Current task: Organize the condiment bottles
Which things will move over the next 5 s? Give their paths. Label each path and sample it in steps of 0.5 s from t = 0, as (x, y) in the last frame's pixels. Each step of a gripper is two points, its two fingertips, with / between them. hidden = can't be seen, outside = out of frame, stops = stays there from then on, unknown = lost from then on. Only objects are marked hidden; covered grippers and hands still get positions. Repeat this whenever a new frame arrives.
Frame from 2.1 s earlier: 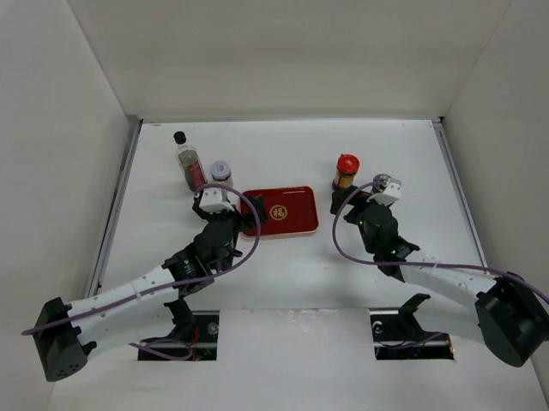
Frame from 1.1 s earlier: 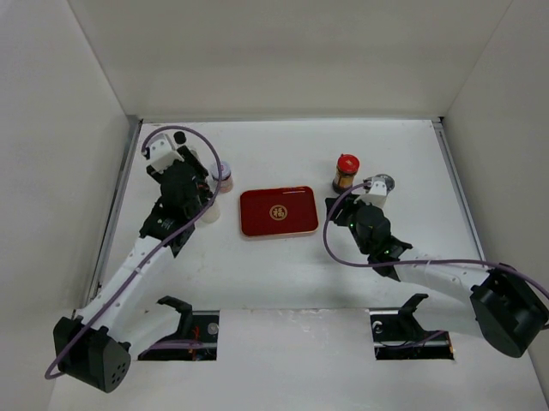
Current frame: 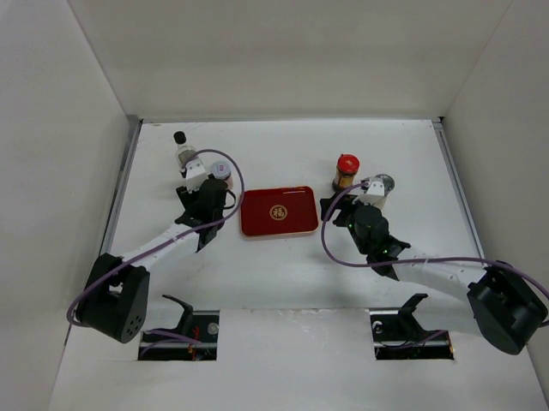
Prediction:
robot's left gripper: (193, 199)/(209, 193) (225, 190)/(244, 186) (250, 185)/(268, 183) (241, 183)/(259, 181) (237, 183)/(263, 180) (213, 168)/(238, 161) (211, 174)/(235, 166) (212, 176)/(229, 171) (214, 184)/(233, 178) (206, 203)/(226, 199) (242, 213)/(262, 212)

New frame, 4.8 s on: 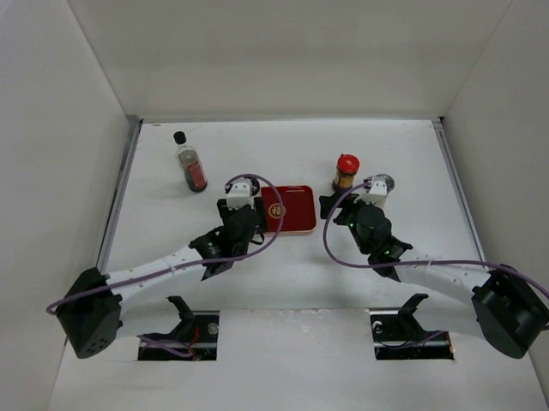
sauce jar with red lid: (346, 173) (346, 173) (346, 173) (344, 174) (344, 174) (307, 176) (275, 191) stops
white grinder with grey cap: (379, 193) (379, 193) (379, 193) hidden (379, 193) (379, 193) (379, 193) (379, 193) (378, 193) (375, 193) (333, 187)
robot's left gripper: (239, 210)/(259, 209) (242, 207)/(261, 206) (233, 212)/(264, 210) (214, 206)/(242, 198) (216, 208)/(244, 200) (214, 209)/(241, 200) (209, 211)/(234, 200) (209, 211)/(234, 200) (211, 212)/(237, 201) stops
robot's right gripper: (321, 196)/(344, 198) (320, 197)/(343, 198) (330, 172)/(358, 176) (336, 161)/(364, 165) (338, 162)/(359, 164) (305, 165)/(327, 163) (265, 179)/(285, 173) (268, 171)/(295, 165) (369, 163)/(398, 172) (371, 177)/(391, 183) (321, 165)/(342, 167)

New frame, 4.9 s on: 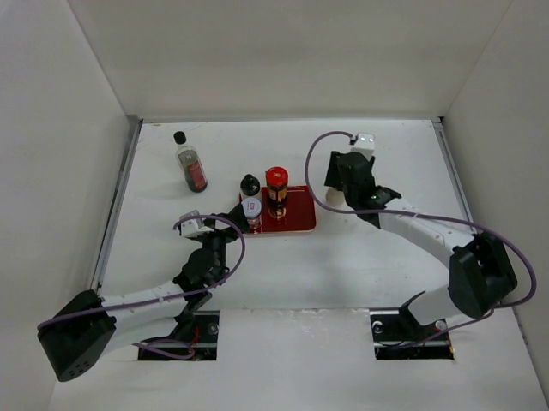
tall clear bottle with red label: (190, 164) (190, 164) (190, 164) (190, 164) hidden (190, 164) (190, 164) hidden (250, 147) (288, 169) hidden
white grinder with grey cap: (338, 187) (302, 186) (300, 186) (300, 186) (300, 186) (300, 186) (300, 186) (300, 186) (300, 186) hidden hidden
robot's left gripper: (213, 212)/(240, 203) (213, 212)/(240, 203) (213, 212)/(239, 202) (198, 176)/(229, 162) (180, 150)/(208, 138) (177, 146)/(195, 138) (176, 142)/(187, 138) (182, 140)/(193, 138) (216, 101)/(230, 99) (291, 134)/(304, 136) (303, 153)/(314, 155)
robot's right gripper: (332, 170)/(353, 172) (295, 171)/(315, 171) (294, 166)/(323, 167) (324, 191)/(333, 191) (320, 205)/(342, 205) (316, 205)/(339, 204) (313, 208)/(336, 207) (312, 208)/(336, 207) (335, 196)/(360, 201) (349, 192)/(372, 202) (350, 191)/(373, 202)

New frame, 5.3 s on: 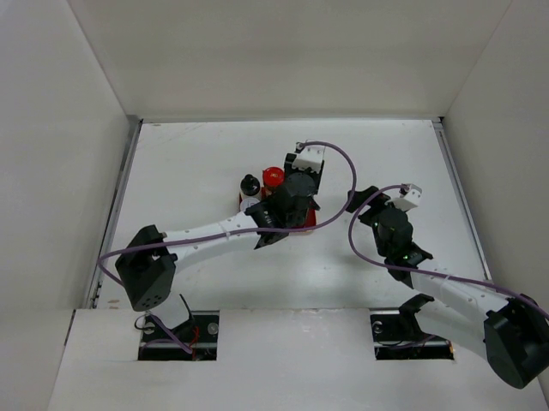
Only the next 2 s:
robot's left gripper: (300, 161)/(312, 163) (301, 170)/(312, 172) (287, 170)/(322, 173) (254, 163)/(292, 161) (198, 196)/(230, 183)

